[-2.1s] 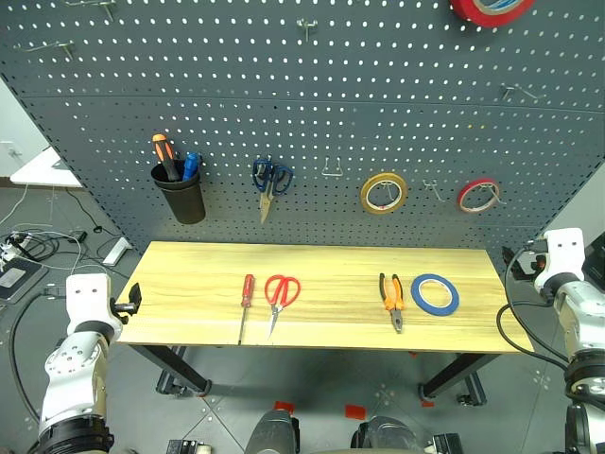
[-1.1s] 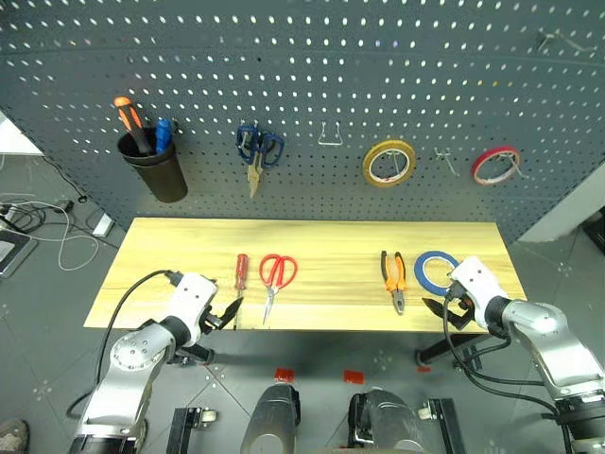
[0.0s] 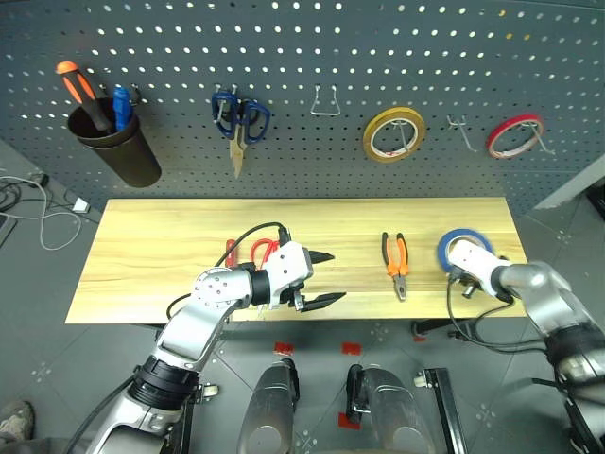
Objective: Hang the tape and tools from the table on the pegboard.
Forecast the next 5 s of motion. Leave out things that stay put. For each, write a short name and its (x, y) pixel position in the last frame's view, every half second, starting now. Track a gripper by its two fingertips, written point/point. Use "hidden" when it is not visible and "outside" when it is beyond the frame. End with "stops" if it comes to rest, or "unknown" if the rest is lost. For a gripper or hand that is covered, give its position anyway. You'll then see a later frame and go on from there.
blue tape roll: (465, 253) (480, 149) (460, 142) (441, 147) (443, 147) (438, 146) (436, 148) (451, 150) (448, 150) (447, 150) (453, 150)
orange-handled pliers: (396, 265) (387, 260) (384, 259) (381, 258) (383, 258) (351, 197) (302, 96) (291, 19) (315, 53) (323, 82) (321, 85)
red-handled screwdriver: (230, 273) (221, 275) (219, 276) (217, 276) (217, 275) (219, 274) (222, 272) (224, 270) stops
left gripper: (347, 293)/(335, 257) (363, 220)/(340, 187) (329, 260)/(312, 226) (293, 303)/(282, 269) (285, 306)/(276, 271) (277, 279)/(260, 250) (254, 243)/(225, 223) (260, 193)/(226, 173) (263, 203)/(231, 187) (262, 239)/(228, 227) (268, 279)/(229, 273)
right gripper: (454, 273)/(466, 262) (445, 183)/(456, 174) (411, 209)/(431, 199) (376, 249)/(407, 242) (372, 257)/(401, 252) (338, 199)/(365, 191) (282, 112)/(320, 96) (275, 19)/(308, 9) (293, 61)/(340, 41) (299, 144)/(343, 123) (298, 246)/(329, 218)

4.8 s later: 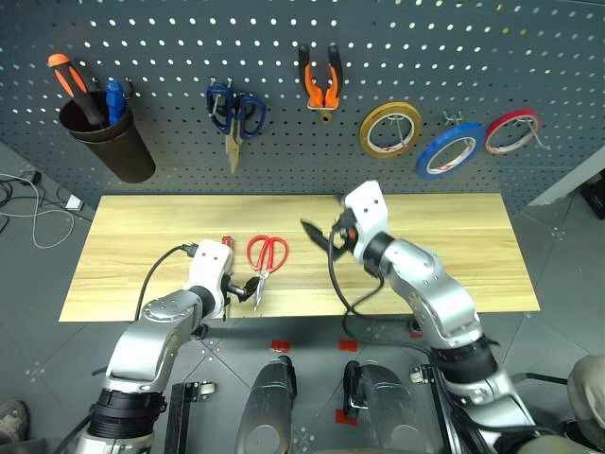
orange-handled pliers: (321, 85) (320, 85) (319, 85) (316, 85) (318, 85) (317, 85) (311, 85) (306, 85) (306, 85) (313, 86) (322, 86)
red-handled scissors: (266, 264) (266, 264) (265, 263) (255, 249) (225, 208) (217, 148) (225, 140) (217, 143) (214, 140) (223, 136) (234, 133)
red-handled screwdriver: (226, 270) (227, 270) (226, 270) (224, 270) (225, 270) (224, 270) (222, 271) (219, 271) (219, 271) (176, 222) (128, 149)
left gripper: (259, 277)/(220, 270) (283, 283)/(243, 278) (270, 279)/(249, 276) (252, 265)/(245, 263) (223, 231)/(215, 229) (216, 176)/(208, 175) (247, 175)/(220, 167) (235, 253)/(197, 253) (233, 264)/(202, 261) (188, 220)/(164, 218) (144, 164)/(128, 164)
right gripper: (301, 220)/(337, 197) (294, 285)/(319, 249) (308, 297)/(329, 258) (325, 304)/(341, 260) (342, 267)/(364, 228) (339, 216)/(373, 181) (327, 203)/(363, 168) (302, 255)/(329, 219) (288, 275)/(310, 232) (289, 275)/(310, 228) (289, 258)/(312, 212)

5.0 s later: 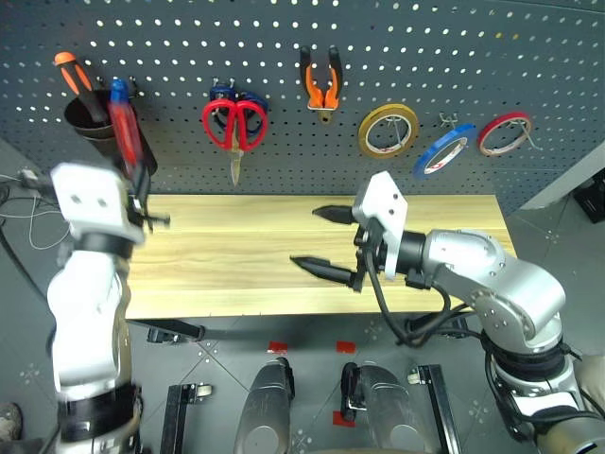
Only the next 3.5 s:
blue tape roll: (444, 151) (438, 151) (431, 149) (434, 153) (436, 157) (435, 160) (434, 161) (432, 167)
orange-handled pliers: (322, 86) (311, 87) (298, 89) (305, 91) (313, 94) (317, 96) (313, 99) (313, 110)
red-handled scissors: (234, 133) (223, 136) (210, 139) (218, 140) (227, 140) (233, 142) (228, 144) (231, 151)
red-handled screwdriver: (128, 149) (43, 31) (23, 17) (21, 25) (19, 32) (35, 33) (36, 86) (74, 117)
left gripper: (144, 164)/(128, 164) (58, 13)/(31, 19) (36, 5)/(13, 9) (34, 10)/(11, 16) (32, 16)/(9, 22) (47, 14)/(19, 17) (57, 58)/(24, 71) (160, 115)/(99, 109)
right gripper: (289, 258)/(312, 212) (294, 224)/(324, 187) (289, 220)/(320, 181) (273, 216)/(305, 176) (257, 212)/(290, 172) (238, 217)/(272, 172) (247, 215)/(280, 172) (278, 205)/(312, 166)

